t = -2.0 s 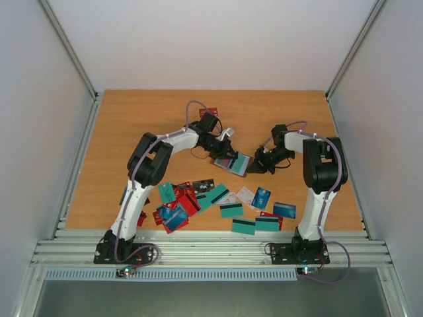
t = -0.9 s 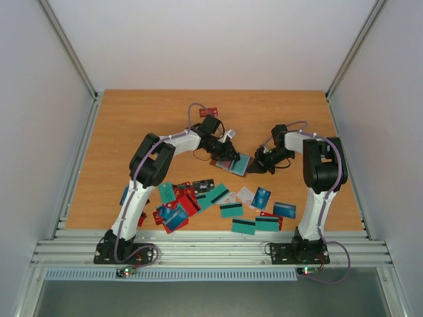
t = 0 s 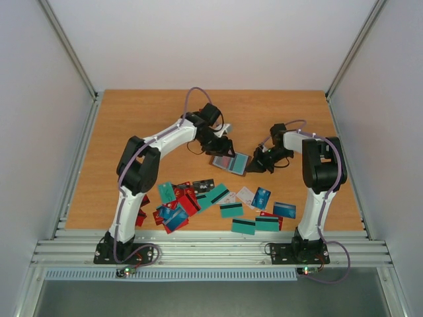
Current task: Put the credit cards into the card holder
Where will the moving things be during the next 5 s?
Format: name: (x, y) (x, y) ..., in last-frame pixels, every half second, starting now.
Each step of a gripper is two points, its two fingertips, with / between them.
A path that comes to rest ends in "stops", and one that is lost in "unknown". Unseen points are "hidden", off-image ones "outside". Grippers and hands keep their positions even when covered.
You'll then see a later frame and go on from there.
brown leather card holder: (231, 162) (230, 162) (230, 161) (231, 160) (231, 160) (234, 161) (238, 162) (239, 162) (244, 162) (248, 163) (248, 163)
teal credit card with black stripe: (238, 164) (238, 163) (237, 163) (237, 162) (238, 162) (241, 164) (246, 165) (246, 165) (250, 162) (254, 161) (254, 161)
robot's left gripper: (224, 156)/(234, 157) (222, 155)/(230, 157) (205, 149)/(215, 152) (195, 145)/(204, 152) (207, 150)/(214, 158) (213, 155)/(216, 158) (215, 165)/(215, 165) (216, 155)/(218, 156) (224, 169)/(226, 170) (224, 166)/(230, 171) (227, 161)/(233, 168)
robot's right gripper: (246, 170)/(247, 170) (246, 164)/(251, 167) (245, 162)/(253, 165) (244, 161)/(253, 164) (244, 162)/(253, 165) (245, 163)/(253, 166) (248, 163)/(257, 166) (252, 167)/(262, 172) (253, 171)/(262, 175) stops

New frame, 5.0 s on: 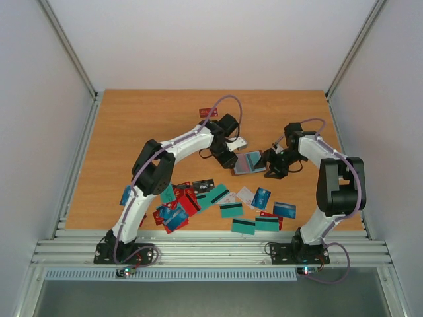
brown leather card holder: (248, 163) (248, 163) (248, 168) (246, 173) (243, 174) (240, 174) (238, 174) (234, 174) (232, 175) (231, 176) (229, 177)
teal credit card with black stripe: (254, 161) (254, 161) (255, 168) (254, 175) (250, 176) (247, 174) (245, 175) hidden hidden hidden hidden
robot's left gripper: (227, 161)/(233, 168) (227, 163)/(231, 169) (228, 165)/(229, 166) (227, 167)/(227, 167) (226, 167)/(226, 167) (224, 166)/(224, 166) (224, 166)/(224, 166) (224, 168)/(224, 168) (225, 171)/(225, 171) (219, 174)/(220, 174) (219, 173)/(220, 173)
robot's right gripper: (255, 170)/(265, 173) (255, 171)/(265, 174) (255, 171)/(265, 175) (258, 164)/(268, 167) (254, 173)/(263, 177) (251, 170)/(259, 175) (246, 168)/(254, 173) (240, 166)/(248, 170) (230, 161)/(237, 165) (228, 162)/(235, 167) (223, 163)/(230, 167)

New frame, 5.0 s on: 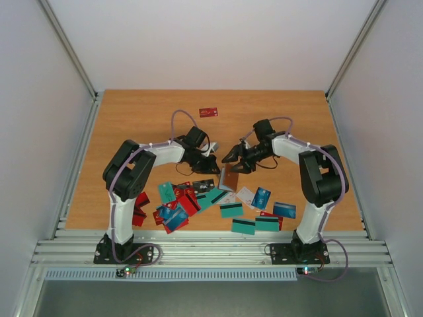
robot's left gripper: (219, 173)/(220, 173) (219, 173)/(220, 173) (219, 175)/(220, 175) (215, 174)/(217, 174) (211, 169)/(217, 168) (213, 168)/(218, 168) (220, 171)/(220, 171) (219, 170)/(219, 170) (218, 172)/(218, 172) (219, 174)/(220, 174) (223, 174)/(224, 174)
robot's right gripper: (223, 164)/(230, 168) (220, 175)/(227, 179) (221, 174)/(229, 179) (224, 173)/(234, 178) (221, 167)/(230, 170) (216, 167)/(225, 171) (214, 168)/(223, 172) (210, 167)/(218, 172) (215, 167)/(223, 171) (214, 166)/(223, 171) (217, 163)/(225, 166)

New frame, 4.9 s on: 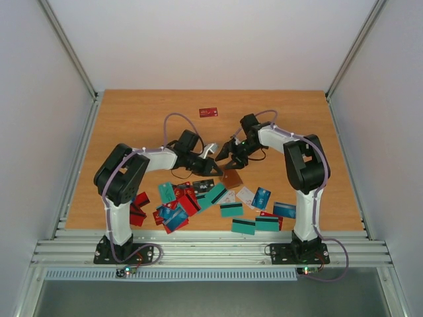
robot's left gripper: (223, 175)/(223, 175) (226, 176)/(227, 176) (229, 178)/(229, 179) (229, 176)/(232, 177) (222, 169)/(225, 170) (223, 170)/(225, 170) (225, 171)/(225, 172) (227, 172)/(227, 172) stops
robot's right gripper: (216, 162)/(224, 166) (226, 168)/(234, 171) (228, 177)/(237, 180) (231, 176)/(238, 179) (232, 176)/(240, 180) (232, 176)/(239, 179) (231, 175)/(239, 179) (231, 175)/(239, 179) (231, 175)/(238, 178) (231, 173)/(238, 176) (228, 166)/(234, 168)

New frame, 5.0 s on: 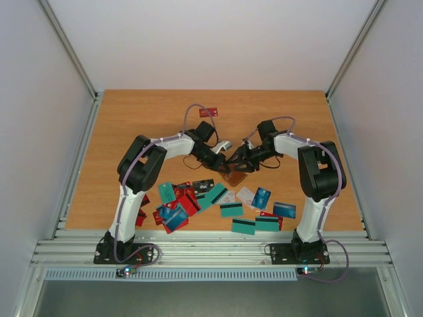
robot's left gripper: (230, 172)/(230, 172) (228, 170)/(228, 170) (227, 170)/(227, 170) (226, 169)/(226, 169) (227, 168)/(227, 168) (228, 167)/(228, 167) (228, 166)/(228, 166) (229, 165)/(229, 165) (229, 165)/(229, 165) (229, 166)/(230, 166) (222, 152)/(229, 153)

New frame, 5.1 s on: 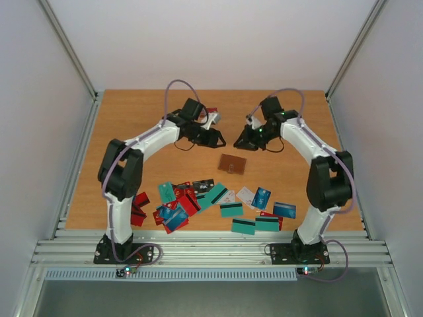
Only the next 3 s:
robot's left gripper: (218, 144)/(226, 145) (187, 135)/(207, 143) (154, 145)/(178, 152) (137, 151)/(162, 157) (123, 162)/(147, 162) (126, 148)/(148, 148) (127, 144)/(149, 145)
robot's right gripper: (234, 147)/(236, 147) (248, 133)/(267, 128) (270, 139)/(295, 132) (279, 156)/(304, 151) (280, 169)/(304, 164) (277, 158)/(299, 152) (277, 148)/(299, 142)

